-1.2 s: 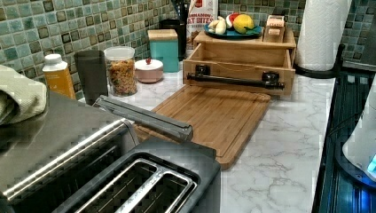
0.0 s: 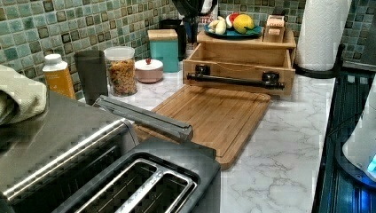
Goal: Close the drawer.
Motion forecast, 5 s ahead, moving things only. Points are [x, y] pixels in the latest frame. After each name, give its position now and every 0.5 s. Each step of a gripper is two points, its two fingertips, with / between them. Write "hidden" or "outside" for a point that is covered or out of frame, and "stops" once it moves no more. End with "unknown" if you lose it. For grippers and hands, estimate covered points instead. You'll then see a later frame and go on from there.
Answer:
wooden drawer with black handle: [240, 67] [240, 67] [240, 67] [240, 67] [240, 67] [241, 66] [242, 61] [243, 54] [244, 50] stops
black robot gripper: [190, 44]/[193, 42] [196, 67]/[199, 65] [211, 85]/[214, 84] [210, 90]/[213, 89] [215, 96]/[218, 95] [226, 96]/[229, 95] [228, 89]/[231, 88] [229, 81]/[232, 80] [232, 70]/[235, 69] stops

